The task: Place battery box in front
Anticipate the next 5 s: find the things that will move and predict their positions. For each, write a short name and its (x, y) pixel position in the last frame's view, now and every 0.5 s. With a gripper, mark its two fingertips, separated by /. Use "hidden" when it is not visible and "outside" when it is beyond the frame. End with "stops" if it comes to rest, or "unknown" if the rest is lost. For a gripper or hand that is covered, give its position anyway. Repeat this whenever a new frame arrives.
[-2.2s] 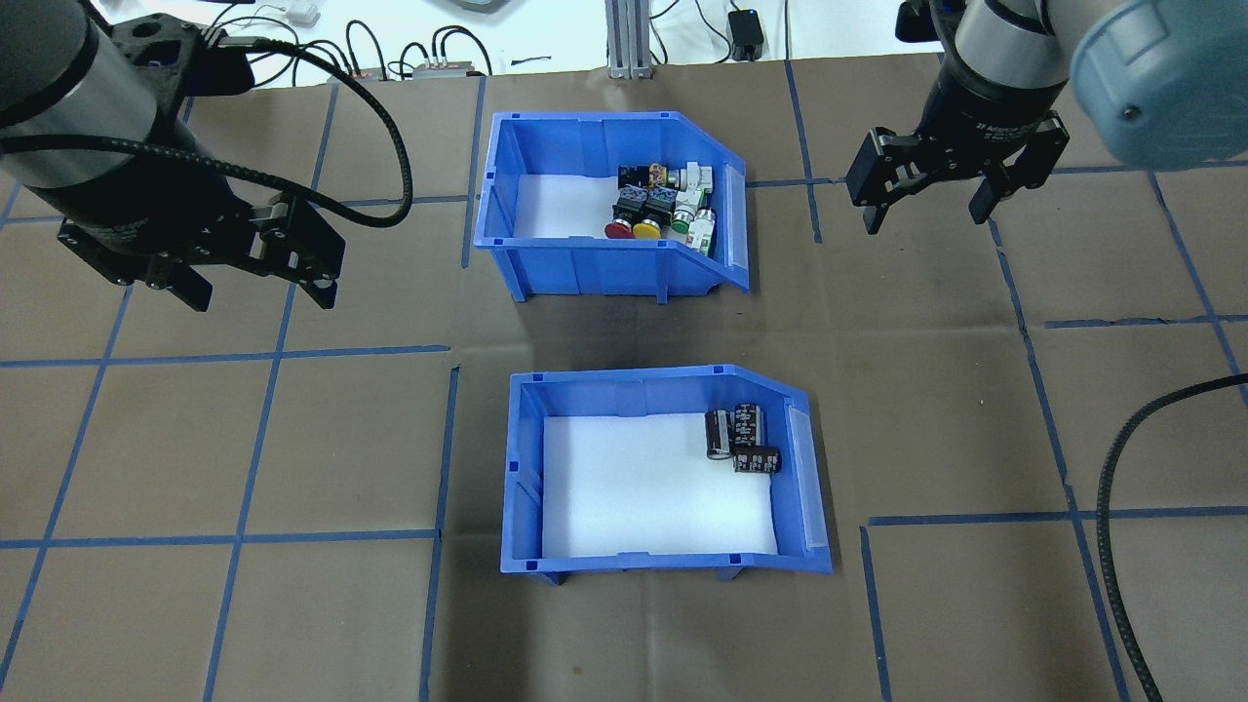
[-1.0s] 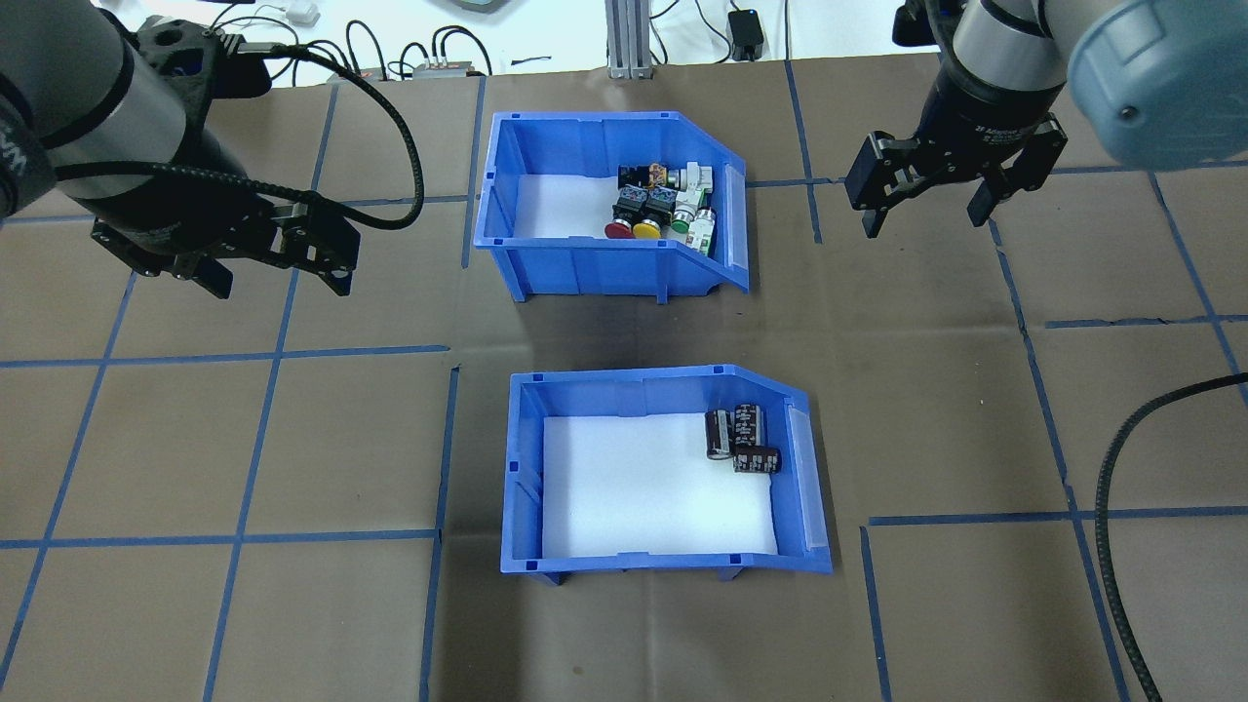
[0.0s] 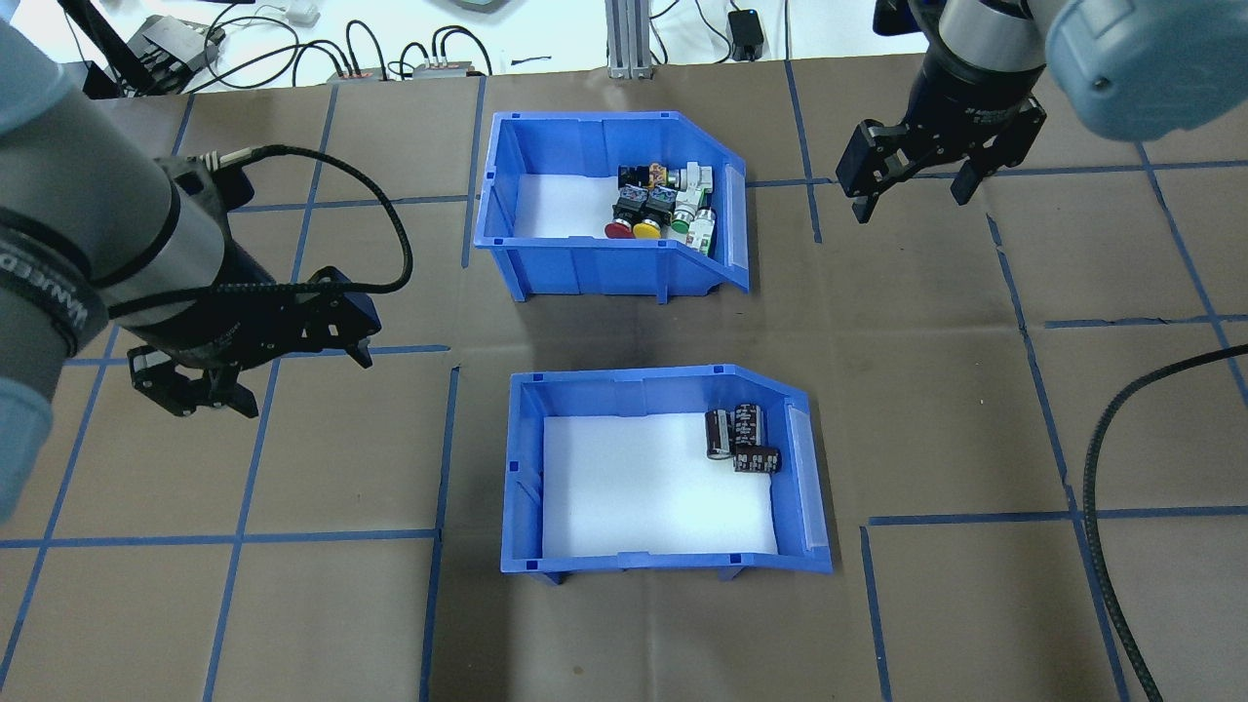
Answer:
blue bin with push buttons: (610, 205) (610, 205) (610, 205) (610, 205) (610, 205) (610, 205) (612, 202) (649, 172) (733, 133) (885, 134) (1002, 177)
left gripper: (252, 413)/(367, 363) (309, 595)/(376, 487) (385, 658)/(413, 538) (422, 647)/(437, 530) (489, 617)/(496, 507) (563, 600)/(562, 496) (611, 599)/(606, 498) (628, 609)/(621, 511) (641, 613)/(634, 527) (652, 590)/(648, 542) (648, 550)/(647, 530)
right gripper: (862, 220)/(959, 203) (810, 176)/(881, 128) (691, 196)/(725, 123) (592, 243)/(607, 161) (575, 280)/(582, 196) (573, 285)/(578, 211) (570, 261)/(573, 225) (609, 220)/(610, 200) (706, 175)/(705, 155) (898, 169)/(895, 149) (1057, 216)/(1054, 196)

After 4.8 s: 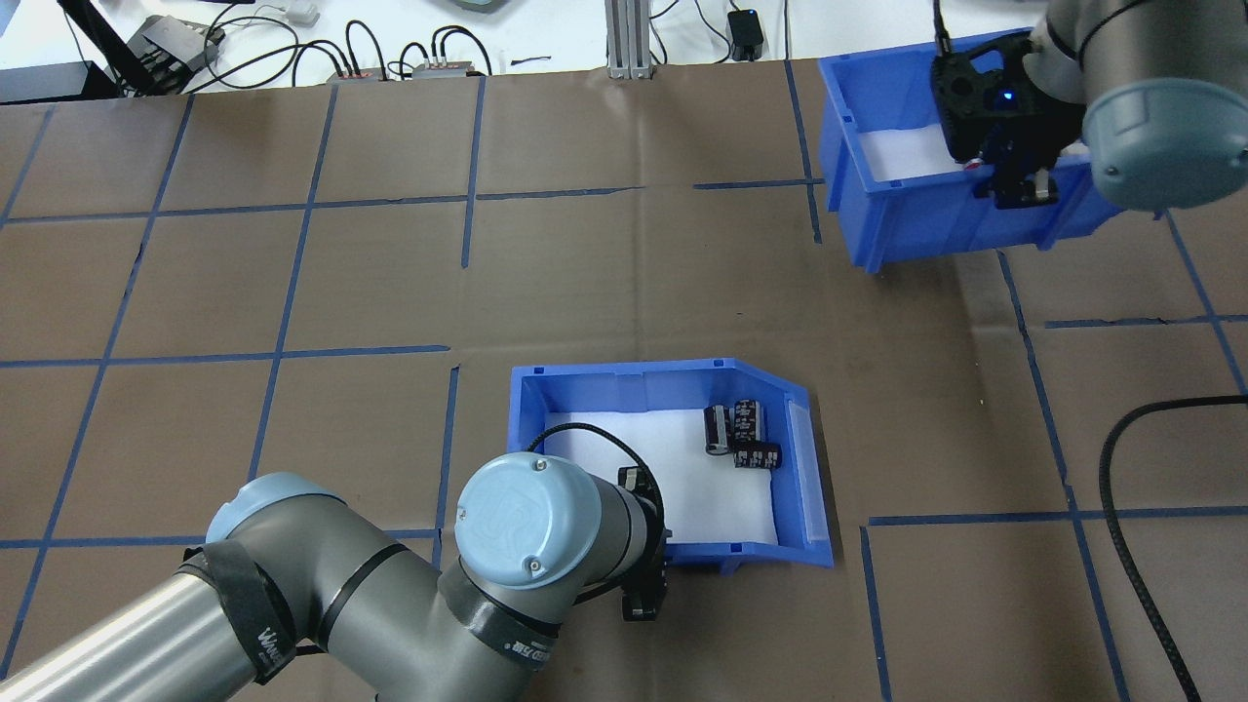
blue bin with push buttons: (975, 152) (1029, 206) (1033, 227) (1033, 233) (1030, 237) (1028, 240) (1028, 243) (1021, 261) (988, 316) (926, 370) (867, 393)
blue bin with black batteries: (665, 464) (632, 414) (544, 324) (512, 244) (582, 208) (632, 185) (644, 196) (640, 207) stops
left gripper: (657, 569)/(655, 548) (621, 514)/(621, 495) (526, 408)/(530, 389) (493, 312)/(496, 292) (566, 258)/(563, 239) (623, 229)/(618, 210) (643, 239)/(636, 202) (578, 256)/(591, 191) (417, 278)/(479, 206) (236, 294)/(354, 256) (209, 280)/(331, 282)
right gripper: (1016, 187)/(1012, 168) (1096, 249)/(1094, 230) (1102, 278)/(1100, 258) (1101, 283)/(1099, 264) (1099, 286)/(1097, 266) (1097, 289)/(1095, 269) (1096, 292)/(1094, 272) (1088, 311)/(1086, 292) (1051, 375)/(1049, 356) (983, 440)/(981, 420) (906, 470)/(904, 450)

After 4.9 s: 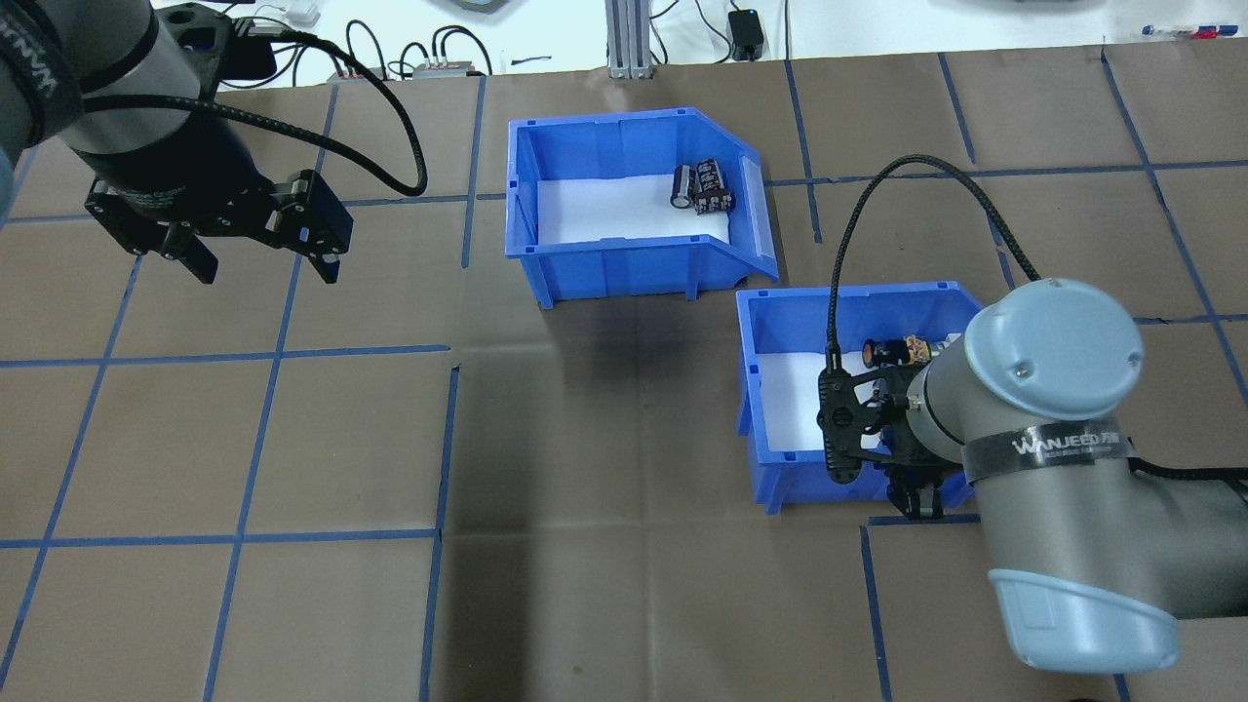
blue bin with push buttons: (877, 394) (812, 389) (767, 386) (735, 385) (733, 392) stops
right gripper: (920, 470)/(918, 450) (829, 470)/(827, 450) (769, 471)/(768, 452) (726, 476)/(726, 451) (723, 496)/(723, 433) (731, 513)/(730, 414) (777, 472)/(792, 370) (841, 367)/(900, 288) (865, 278)/(962, 241) (870, 248)/(979, 237) (870, 245)/(982, 240)

